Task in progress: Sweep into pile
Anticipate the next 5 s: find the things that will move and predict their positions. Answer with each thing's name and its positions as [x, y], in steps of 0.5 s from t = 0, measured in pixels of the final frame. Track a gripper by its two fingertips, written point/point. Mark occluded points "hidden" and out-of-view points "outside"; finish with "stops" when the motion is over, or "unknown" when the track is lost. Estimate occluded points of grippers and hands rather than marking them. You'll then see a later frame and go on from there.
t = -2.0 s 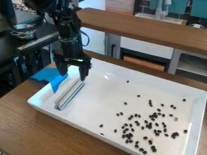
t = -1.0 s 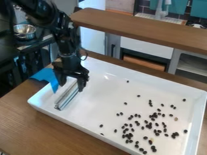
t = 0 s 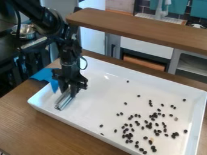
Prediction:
silver aluminum bar: [69, 94] [72, 96] [83, 101] [95, 111] [104, 119] [121, 130] [139, 140] [154, 146] [142, 121] [117, 91] [106, 83]
dark coffee beans: [147, 126] [147, 126] [147, 126] [147, 126] [147, 126] [148, 128] [154, 132] [164, 134] [166, 135] stops
white tray: [122, 108] [122, 108] [122, 108] [122, 108] [121, 108] [121, 109] [120, 111] [119, 112] stops
black robot gripper: [63, 94]/[73, 97] [67, 95]/[76, 99] [78, 100]/[87, 103] [90, 110]/[100, 114] [100, 117]/[110, 122] [116, 126]/[128, 132] [132, 138]/[145, 143] [145, 147]/[159, 153] [135, 120]/[148, 124] [110, 90]/[122, 93] [100, 83]/[110, 86]

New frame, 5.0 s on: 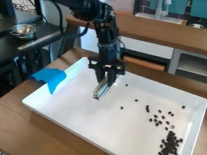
silver aluminum bar: [106, 83] [104, 84] [103, 88] [105, 90] [111, 94] [123, 100] [139, 107] [142, 109] [151, 115] [166, 128] [161, 120]
dark coffee beans: [166, 135] [166, 135] [166, 135] [166, 135] [166, 135] [166, 135] [166, 136] [166, 137] [167, 137] [174, 140] [178, 141]
black robot gripper: [100, 83]/[110, 86] [98, 83]/[108, 87] [98, 87]/[107, 90] [100, 89]/[109, 92] [106, 92]/[116, 95] [119, 97]/[128, 101] [134, 105]/[144, 109] [137, 107]/[148, 112] [145, 113]/[156, 120] [160, 126]/[172, 132] [156, 118]/[168, 123]

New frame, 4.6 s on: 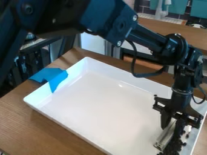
silver aluminum bar: [170, 132] [159, 117] [148, 103] [138, 100] [132, 103] [138, 106] [147, 112] [157, 117] [170, 121] [177, 125] [155, 108]
black robot gripper: [164, 129]/[176, 136] [154, 115]/[166, 120] [143, 100]/[156, 105] [133, 98]/[144, 102] [127, 101]/[137, 105] [133, 105]/[144, 108] [142, 110]/[153, 113] [151, 115]/[164, 119] [164, 119]/[177, 123] [171, 125]/[184, 129] [149, 107]/[161, 111]

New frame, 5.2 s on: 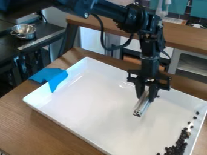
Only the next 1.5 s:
silver aluminum bar: [144, 100] [137, 99] [139, 104] [153, 110]
black robot gripper: [139, 98]/[151, 102] [132, 97]/[143, 101] [133, 102]/[145, 105] [147, 108]/[159, 111]

